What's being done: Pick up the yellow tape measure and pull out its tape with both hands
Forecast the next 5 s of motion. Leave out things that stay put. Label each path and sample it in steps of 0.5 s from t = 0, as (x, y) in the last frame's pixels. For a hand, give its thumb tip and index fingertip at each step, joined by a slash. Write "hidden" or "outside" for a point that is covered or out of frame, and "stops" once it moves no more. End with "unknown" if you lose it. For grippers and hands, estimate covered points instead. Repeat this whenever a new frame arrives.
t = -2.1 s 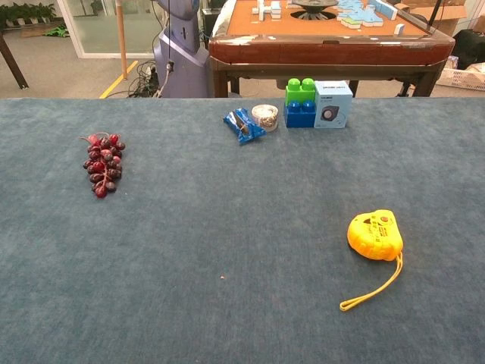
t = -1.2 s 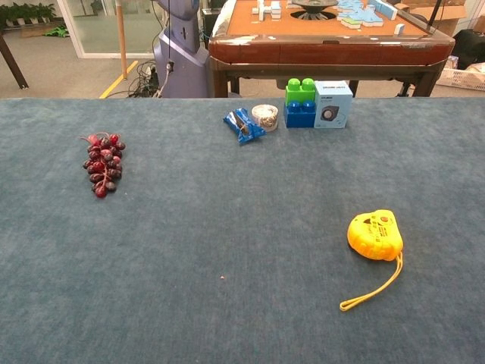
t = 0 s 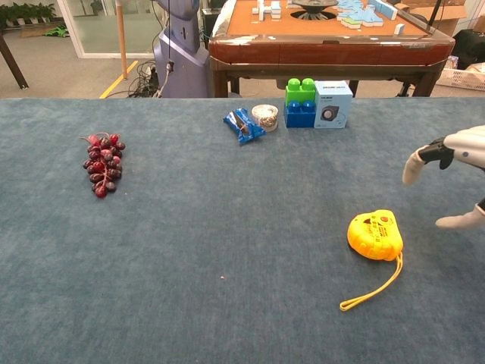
yellow tape measure: (375, 236) (375, 236) (374, 238) (376, 240) (371, 240) (357, 233) (344, 231) (328, 236) (305, 245) (299, 248) (299, 248)
right robot hand: (437, 223)/(407, 182) (411, 233)/(380, 196) (403, 245)/(370, 210) (405, 250)/(377, 218) (393, 247)/(371, 216) (380, 236)/(363, 209) (363, 227)/(346, 204) (343, 233)/(324, 206) (341, 238)/(311, 196) (330, 249)/(294, 196) (309, 265)/(268, 202)

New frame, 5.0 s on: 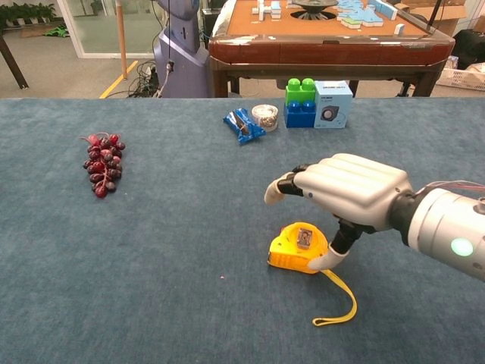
yellow tape measure: (299, 248) (299, 246) (304, 243) (301, 240) (301, 232) (294, 198) (260, 166) (218, 153) (184, 148) (176, 147) (179, 143)
left robot hand: outside outside outside outside outside outside outside (21, 149)/(40, 89) (51, 144)/(62, 90) (78, 147)/(87, 94) (107, 151)/(113, 98)
right robot hand: (309, 265)/(268, 202) (299, 268)/(264, 206) (319, 261)/(283, 202) (311, 261)/(283, 214) (308, 253)/(285, 211) (300, 221)/(282, 177) (264, 188)/(254, 143) (221, 176)/(218, 131) (188, 172)/(189, 126) (178, 170)/(182, 125) (180, 165)/(186, 121)

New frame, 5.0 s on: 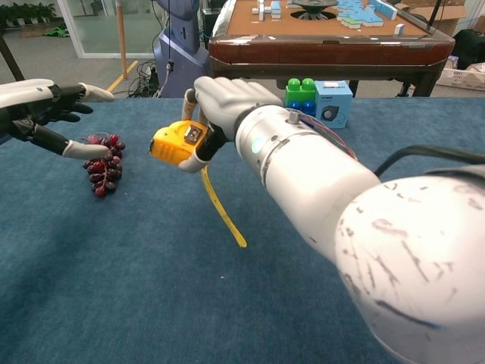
yellow tape measure: (179, 143) (167, 146) (162, 144) (153, 149) (146, 148) (144, 149) (141, 151) (140, 155) (144, 158) (149, 162) (152, 162)
left robot hand: (107, 151)/(113, 98) (105, 144)/(105, 92) (106, 146)/(106, 96) (111, 146)/(108, 99) (114, 150)/(111, 102) (116, 152)/(113, 104) (117, 153)/(113, 106) (113, 153)/(107, 107) (107, 152)/(100, 107) (100, 150)/(92, 105) (92, 148)/(82, 105)
right robot hand: (180, 165)/(186, 121) (167, 168)/(177, 124) (160, 165)/(172, 124) (150, 170)/(164, 128) (142, 168)/(157, 127) (139, 170)/(154, 127) (137, 173)/(152, 130) (137, 176)/(152, 133) (140, 178)/(155, 137) (144, 181)/(159, 140) (147, 181)/(161, 141)

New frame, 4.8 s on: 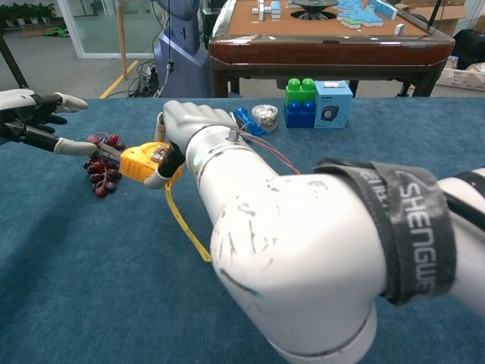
yellow tape measure: (150, 163) (154, 160) (158, 159) (162, 160) (164, 160) (169, 158) (180, 157) (216, 160) (257, 164) (297, 170) (319, 175)
left robot hand: (96, 149)/(86, 105) (86, 147)/(76, 105) (81, 145)/(76, 113) (74, 140)/(77, 125) (67, 137)/(72, 132) (65, 138)/(68, 134) (60, 137)/(61, 133) (48, 135)/(51, 130) (28, 133)/(33, 127) (10, 134)/(14, 127) (0, 135)/(2, 127)
right robot hand: (145, 183)/(159, 142) (150, 180)/(163, 140) (154, 178)/(167, 139) (158, 179)/(171, 140) (160, 178)/(173, 140) (165, 176)/(178, 138) (178, 174)/(188, 136) (215, 178)/(220, 138) (259, 183)/(257, 141) (300, 190)/(293, 147) (323, 196)/(313, 152)

